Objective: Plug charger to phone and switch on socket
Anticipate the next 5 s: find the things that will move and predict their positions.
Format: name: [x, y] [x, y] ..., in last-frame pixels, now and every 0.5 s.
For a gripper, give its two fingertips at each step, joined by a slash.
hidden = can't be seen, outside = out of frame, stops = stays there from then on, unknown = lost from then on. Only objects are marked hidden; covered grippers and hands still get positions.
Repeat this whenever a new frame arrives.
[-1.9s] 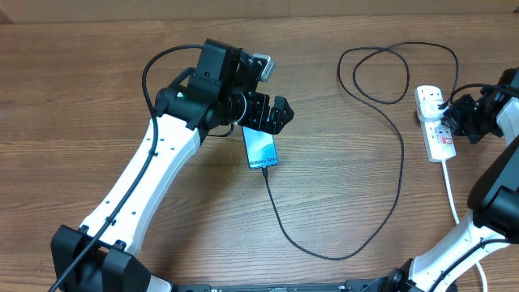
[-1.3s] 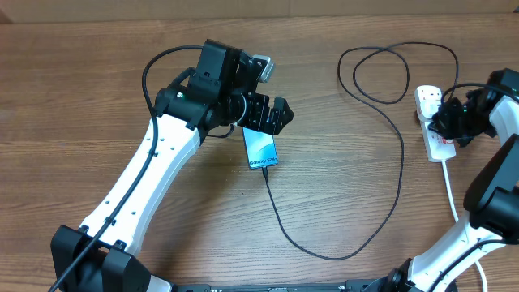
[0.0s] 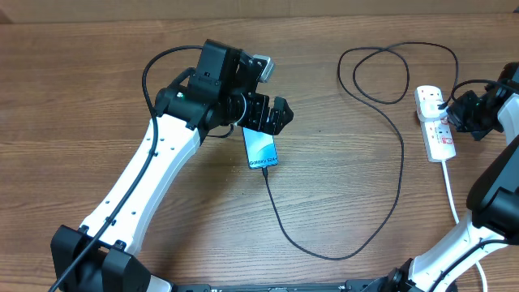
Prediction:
robot's left gripper: [257, 106]/[292, 116] [257, 106]/[292, 116] [257, 106]/[292, 116] [257, 106]/[292, 116] [257, 106]/[292, 116] [257, 106]/[292, 116] [256, 108]/[292, 118] [255, 110]/[291, 119] [233, 141]/[276, 163] [199, 176]/[245, 205] [201, 171]/[246, 196]
robot's right gripper: [451, 120]/[451, 120] [452, 117]/[452, 117] [447, 119]/[447, 119] [446, 121]/[446, 121] [444, 121]/[444, 121] [418, 128]/[418, 128] [424, 127]/[424, 127] [452, 120]/[452, 120] [429, 160]/[429, 160] [385, 183]/[426, 185] [384, 183]/[426, 184]

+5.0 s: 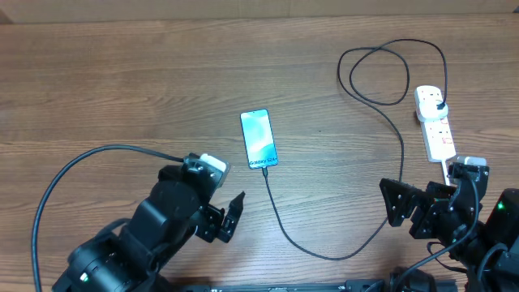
robot's left gripper: [201, 171]/[246, 196] [202, 175]/[246, 199] [154, 136]/[207, 147] [114, 160]/[167, 159] [104, 165]/[151, 158] [109, 172]/[151, 161] [114, 179]/[154, 166] stops
robot's right gripper: [384, 183]/[426, 184] [384, 183]/[426, 184] [384, 183]/[426, 184] [384, 183]/[426, 184] [384, 182]/[426, 184] [384, 182]/[426, 184] [384, 182]/[426, 184] [384, 182]/[426, 184] [385, 176]/[428, 177] [353, 164]/[394, 148] [342, 172]/[382, 151]

